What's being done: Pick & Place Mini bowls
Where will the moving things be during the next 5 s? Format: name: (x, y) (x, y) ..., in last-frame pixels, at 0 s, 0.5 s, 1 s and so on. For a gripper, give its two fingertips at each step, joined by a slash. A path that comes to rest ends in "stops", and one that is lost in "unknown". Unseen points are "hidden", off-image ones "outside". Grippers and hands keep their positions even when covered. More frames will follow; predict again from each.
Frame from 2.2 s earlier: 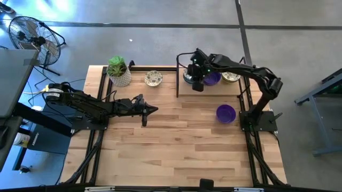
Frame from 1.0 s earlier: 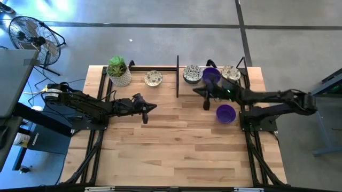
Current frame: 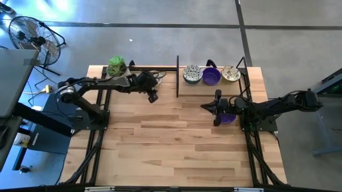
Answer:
cream patterned mini bowl: (153, 78) (153, 78) (153, 78) (153, 77) (156, 84) (167, 102) (175, 109) (180, 107) (180, 109) stops
robot's left gripper: (155, 86)/(157, 90) (151, 81)/(154, 87) (153, 80)/(156, 86) (152, 83)/(154, 87) (161, 84)/(161, 85) (167, 114)/(167, 114) (181, 117)/(181, 118) (180, 116)/(180, 116) (179, 117)/(180, 117) (179, 117)/(179, 119) (180, 115)/(180, 119)

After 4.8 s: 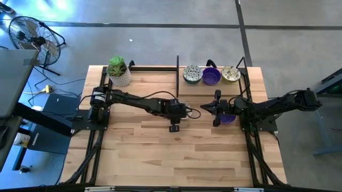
cream patterned mini bowl: (181, 111) (181, 112) (181, 112) (181, 112) (181, 112) (181, 112) (187, 108) (194, 104) hidden hidden (231, 72)
robot's left gripper: (180, 116)/(180, 119) (176, 113)/(176, 116) (172, 111)/(173, 112) (166, 111)/(166, 111) (164, 110)/(164, 110) (164, 112)/(164, 112) stops
robot's right gripper: (200, 106)/(200, 106) (200, 107)/(200, 107) (200, 107)/(200, 107) (197, 106)/(197, 106) (191, 118)/(191, 113) (186, 123)/(185, 118) (186, 119)/(185, 117) (188, 118)/(188, 117) (210, 96)/(210, 95) (223, 79)/(224, 78) (227, 77)/(227, 77)

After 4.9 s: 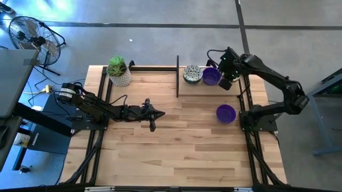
robot's right gripper: (226, 76)/(226, 76) (227, 78)/(227, 77) (227, 78)/(227, 78) (227, 79)/(228, 77) (230, 80)/(232, 77) (229, 78)/(229, 78) (227, 77)/(227, 77) (225, 71)/(225, 71) (224, 83)/(224, 83) (221, 108)/(221, 108) (220, 121)/(222, 117)

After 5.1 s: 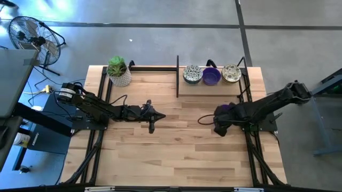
purple mini bowl: (226, 114) (226, 114) (224, 113) (223, 113) (222, 113) (221, 113) (221, 113) (220, 113) (220, 113) (219, 112) (213, 106)
robot's right gripper: (220, 122)/(222, 118) (220, 122)/(222, 119) (215, 118)/(215, 118) (215, 115)/(216, 112) (217, 124)/(219, 119) (218, 121)/(218, 121) (211, 112)/(211, 112) (216, 121)/(218, 117) (217, 124)/(219, 120) (217, 122)/(217, 122) (210, 119)/(210, 118)

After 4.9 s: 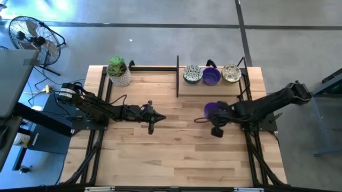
purple mini bowl: (214, 111) (212, 86) (212, 76) stops
robot's left gripper: (166, 118)/(166, 118) (166, 118)/(166, 118) (166, 118)/(166, 118) (166, 118)/(166, 118) (166, 118)/(166, 118) (166, 118)/(166, 118) (166, 118)/(166, 118) (161, 115)/(161, 115) (155, 110)/(155, 110) (146, 107)/(146, 107) (140, 104)/(140, 104)
robot's right gripper: (211, 121)/(211, 121) (209, 99)/(209, 99) (211, 83)/(211, 83) (209, 80)/(209, 80) (209, 81)/(209, 80) (208, 81)/(209, 79) (209, 79)/(210, 77) (204, 86)/(204, 86) (207, 94)/(207, 94) (211, 101)/(211, 101) (216, 98)/(216, 98)

